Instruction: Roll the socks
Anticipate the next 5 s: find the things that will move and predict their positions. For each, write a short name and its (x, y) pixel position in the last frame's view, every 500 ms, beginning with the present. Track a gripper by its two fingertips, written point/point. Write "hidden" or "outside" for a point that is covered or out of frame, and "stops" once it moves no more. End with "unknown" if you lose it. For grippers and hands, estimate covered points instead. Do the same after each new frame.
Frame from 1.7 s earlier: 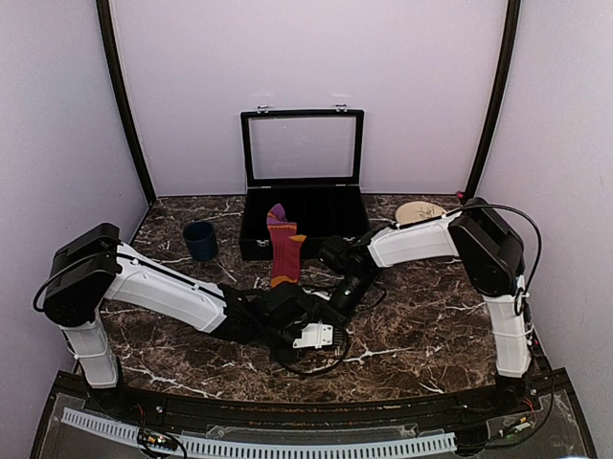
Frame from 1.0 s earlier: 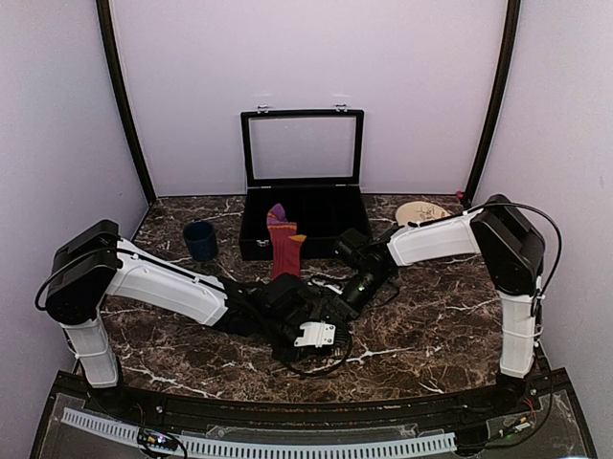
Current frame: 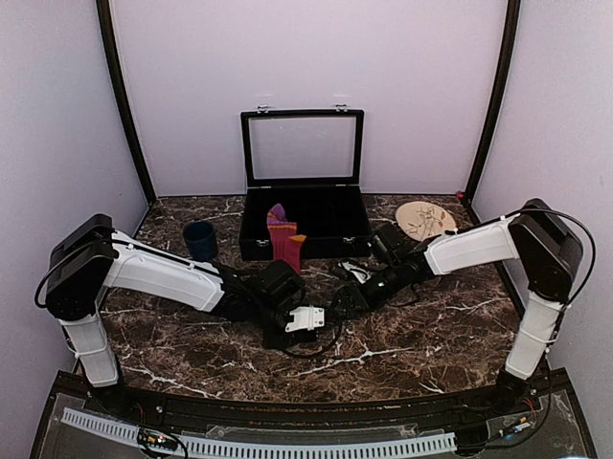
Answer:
red, orange and purple sock: (284, 247) (284, 247) (284, 247) (284, 247) (284, 247) (284, 247) (284, 247) (284, 247) (284, 248) (283, 253) (283, 259)
robot's left gripper: (300, 333)/(300, 337) (291, 306)/(291, 309) (287, 226)/(289, 228) (312, 215)/(314, 217) (318, 212)/(320, 214) (325, 231)/(326, 234) (326, 232)/(326, 234) (322, 237)/(323, 239) (321, 241)/(322, 243) (322, 250)/(323, 252) (322, 254)/(323, 257)
robot's right gripper: (328, 318)/(349, 312) (355, 310)/(356, 310) (365, 290)/(365, 290) (371, 277)/(371, 277) (371, 275)/(371, 275) (369, 269)/(369, 269) (369, 269)/(369, 269) (369, 267)/(369, 267) (370, 262)/(370, 262) stops

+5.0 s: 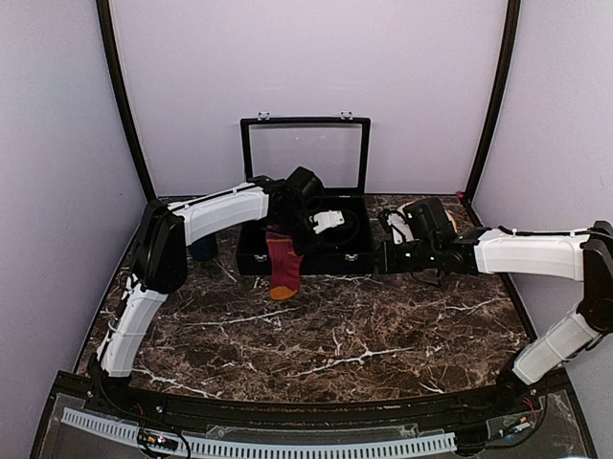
robot's left gripper: (322, 255)/(323, 257) (322, 255)/(323, 257) (319, 245)/(323, 257) (319, 244)/(323, 256) (314, 252)/(317, 259) (316, 242)/(322, 251) (292, 213)/(303, 227) (268, 249)/(289, 277) (269, 271)/(287, 302) (273, 277)/(288, 307) (281, 279)/(293, 305)
robot's right gripper: (372, 258)/(372, 258) (371, 264)/(371, 264) (369, 264)/(369, 264) (369, 264)/(369, 264) (370, 257)/(372, 257) (357, 252)/(386, 248) (345, 224)/(374, 222) (337, 222)/(354, 220) (337, 231)/(356, 227) (339, 229)/(358, 225) (342, 223)/(362, 219)

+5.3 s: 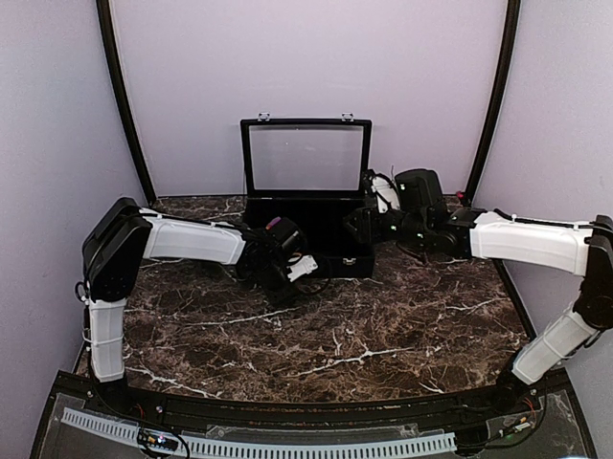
red, orange and purple sock: (281, 263) (280, 264) (280, 266) (291, 242) (304, 231) (317, 228) (313, 244) (291, 269) (287, 282) (285, 296) (291, 309)
robot's left gripper: (283, 290)/(292, 306) (288, 301)/(291, 307) (284, 306)/(285, 307) (300, 239)/(301, 241) (313, 209)/(314, 211) (313, 194)/(314, 196) (300, 186)/(302, 188) (284, 235)/(285, 238) (274, 253)/(275, 255) (276, 261)/(276, 264) (289, 273)/(290, 275)
robot's right gripper: (344, 222)/(364, 218) (348, 219)/(367, 215) (348, 221)/(368, 217) (356, 220)/(376, 217) (371, 221)/(391, 220) (366, 237)/(386, 234) (349, 229)/(369, 226) (325, 246)/(344, 242) (308, 265)/(326, 261) (303, 273)/(320, 269) (301, 271)/(318, 268)

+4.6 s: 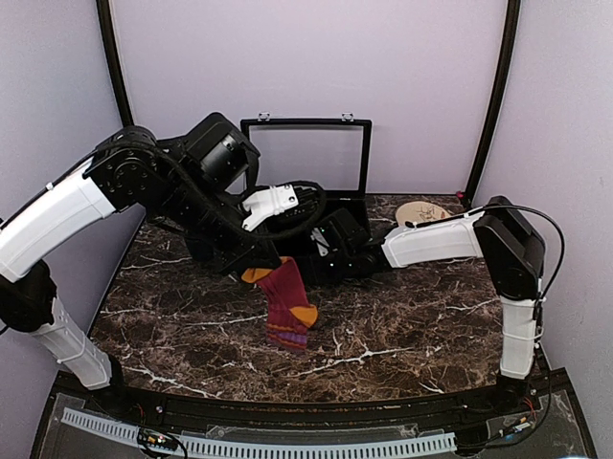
red, orange and purple sock: (285, 301) (292, 310) (304, 303) (315, 279) (301, 295) (310, 335) (332, 330) (342, 325) (343, 327) (335, 329) (333, 330)
robot's left gripper: (277, 263)/(278, 265) (291, 273)/(292, 275) (300, 265)/(300, 267) (317, 226)/(318, 228) (277, 227)/(277, 230) (327, 305)/(327, 307) (345, 294)/(345, 296) (359, 276)/(359, 278) (341, 305)/(341, 307) (331, 302)/(331, 306) (321, 317)/(321, 325)
robot's right gripper: (303, 273)/(320, 269) (301, 270)/(318, 267) (306, 261)/(322, 260) (326, 255)/(343, 253) (334, 243)/(352, 242) (367, 248)/(386, 249) (376, 249)/(394, 250) (377, 245)/(396, 247) (375, 247)/(394, 248) (368, 252)/(387, 253) (364, 255)/(383, 256)

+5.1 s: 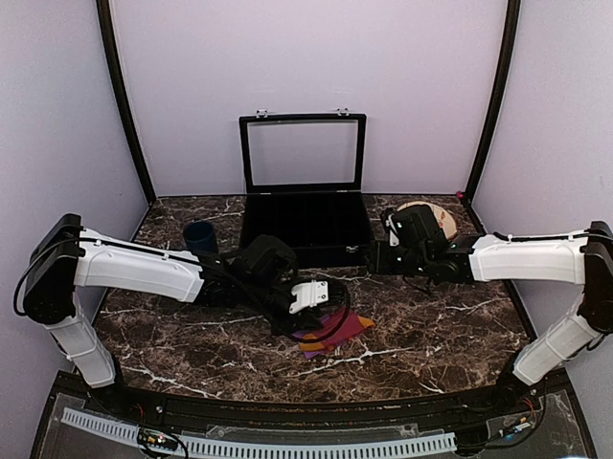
robot's left gripper: (321, 317)/(322, 328) (318, 319)/(319, 334) (317, 330)/(319, 348) (314, 335)/(316, 349) (313, 343)/(313, 344) (316, 334)/(317, 335) (313, 330)/(314, 331) (309, 330)/(310, 337) (308, 326)/(311, 343) (323, 307)/(327, 324) (321, 324)/(325, 338)
robot's right gripper: (363, 255)/(383, 256) (361, 266)/(382, 267) (356, 290)/(379, 290) (349, 297)/(371, 297) (347, 304)/(369, 303) (345, 306)/(368, 304) (347, 309)/(369, 308) (350, 316)/(372, 315) (351, 317)/(370, 318) (352, 322)/(370, 322) (358, 323)/(368, 324)

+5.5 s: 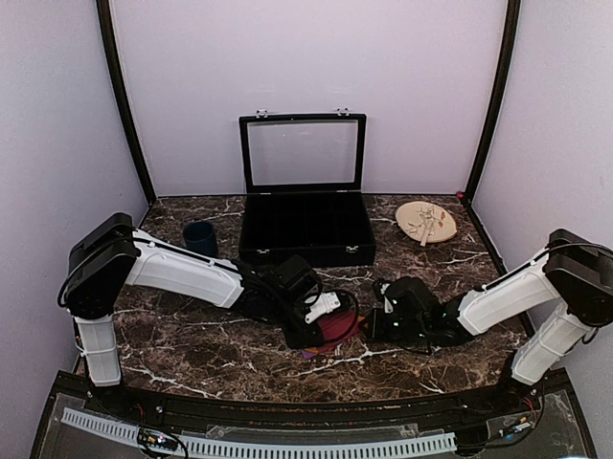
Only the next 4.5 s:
red, orange and purple sock: (329, 332) (328, 331) (328, 330) (328, 329) (326, 328) (324, 329) (322, 329) (320, 329) (318, 329) (316, 332)
robot's left gripper: (317, 332)/(322, 345) (319, 316)/(327, 329) (324, 293)/(335, 304) (332, 293)/(339, 306) (335, 295)/(339, 311) (331, 290)/(334, 306) (332, 297)/(332, 311) (334, 299)/(333, 308) (331, 298)/(330, 304) (323, 309)/(323, 311)
robot's right gripper: (360, 326)/(361, 326) (359, 325)/(360, 324) (362, 322)/(363, 322) (360, 315)/(361, 315) (358, 315)/(359, 314) (354, 313)/(354, 313) (350, 313)/(351, 312) (345, 310)/(345, 310) stops

